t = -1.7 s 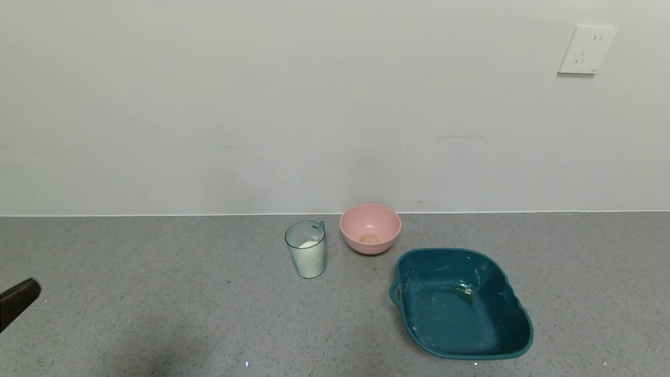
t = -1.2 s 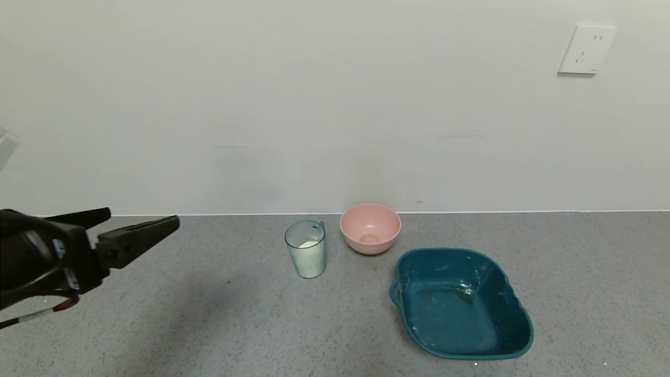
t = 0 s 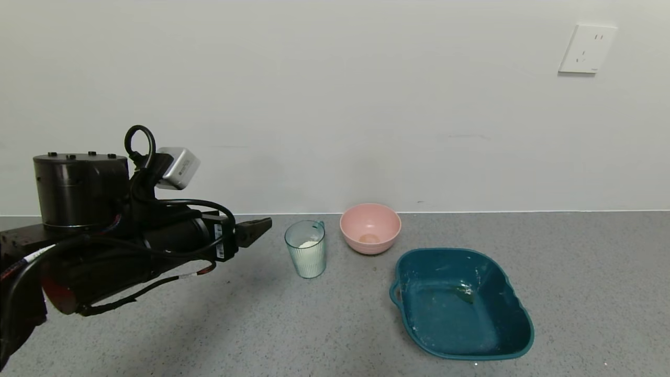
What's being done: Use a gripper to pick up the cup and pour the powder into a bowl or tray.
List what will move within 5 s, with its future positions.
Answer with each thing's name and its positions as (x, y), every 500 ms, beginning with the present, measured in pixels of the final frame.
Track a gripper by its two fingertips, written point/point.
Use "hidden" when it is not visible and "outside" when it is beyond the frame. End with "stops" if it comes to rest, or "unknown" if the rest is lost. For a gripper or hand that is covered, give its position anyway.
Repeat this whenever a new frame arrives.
translucent blue cup: (307, 249) (307, 249) (307, 249) (307, 249) (307, 248) (307, 247) (304, 246) (302, 236) (304, 212) (310, 180) (334, 186)
white powder: (309, 259) (309, 259) (309, 259) (309, 259) hidden hidden (306, 254) (304, 246) (304, 221) (308, 192) (327, 194)
robot's left gripper: (214, 214)/(266, 220) (235, 245)/(283, 251) (252, 261)/(297, 266) (273, 256)/(316, 260) (290, 244)/(329, 248) (285, 242)/(324, 247) (286, 242)/(316, 246) (285, 237)/(315, 240) (281, 209)/(312, 219) (281, 165)/(313, 185) (319, 161)/(350, 186)

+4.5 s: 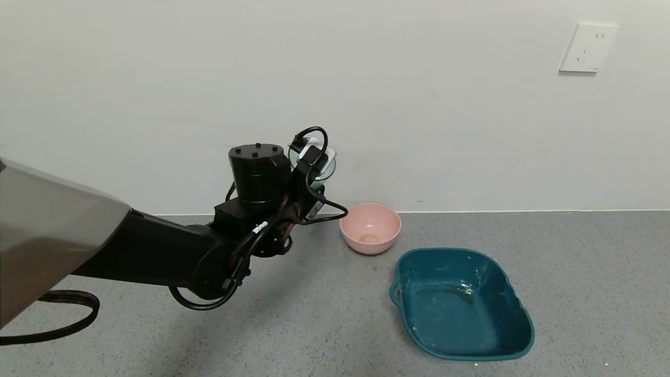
translucent blue cup: (311, 178) (336, 186) (360, 194) (384, 202) (397, 205) (412, 208) (422, 212) (426, 215) (425, 215) (416, 214) (406, 212)
white powder: (308, 190) (329, 194) (350, 198) (370, 202) (385, 203) (401, 205) (411, 208) (422, 221) (436, 248) (444, 281) (451, 314)
robot's left gripper: (283, 163)/(315, 184) (322, 161)/(351, 187) (354, 174)/(375, 206) (374, 178)/(381, 213) (390, 180)/(389, 216) (409, 189)/(399, 223) (423, 193)/(407, 225) (430, 197)/(409, 226) (434, 199)/(410, 227) (435, 197)/(410, 225) (405, 188)/(399, 221)

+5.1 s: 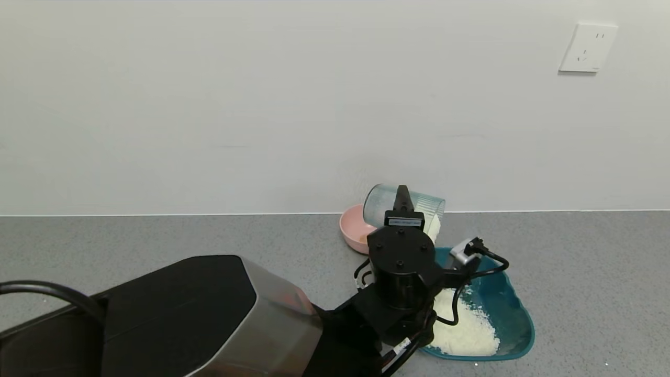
translucent blue cup: (404, 212) (387, 212) (364, 203) (328, 181) (286, 173) (269, 186) (260, 206) (252, 227) (259, 245) (265, 256) (267, 258)
robot's left gripper: (399, 191)/(396, 224) (376, 191)/(385, 223) (346, 190)/(368, 218) (305, 172)/(339, 193) (256, 170)/(298, 182) (220, 185)/(265, 186) (220, 211)/(261, 208) (232, 232)/(270, 229) (242, 249)/(277, 248) (251, 257)/(285, 256) (251, 260)/(285, 260)

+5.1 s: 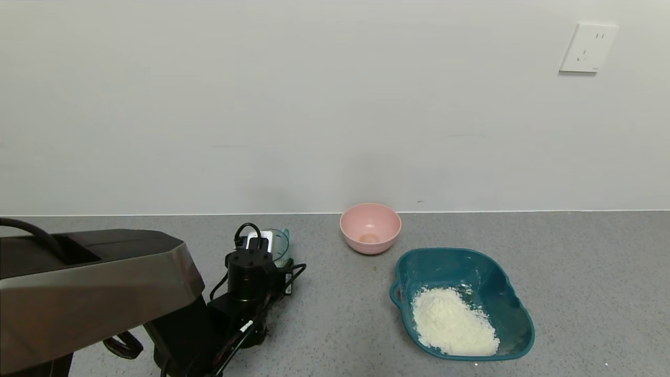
robot's left gripper: (252, 260)/(285, 260) (252, 261)/(286, 261) (252, 264)/(290, 265) (249, 263)/(292, 264) (234, 260)/(281, 260) (198, 246)/(254, 243) (163, 238)/(228, 234) (90, 241)/(165, 234) (13, 266)/(103, 254) outside/(38, 314) outside

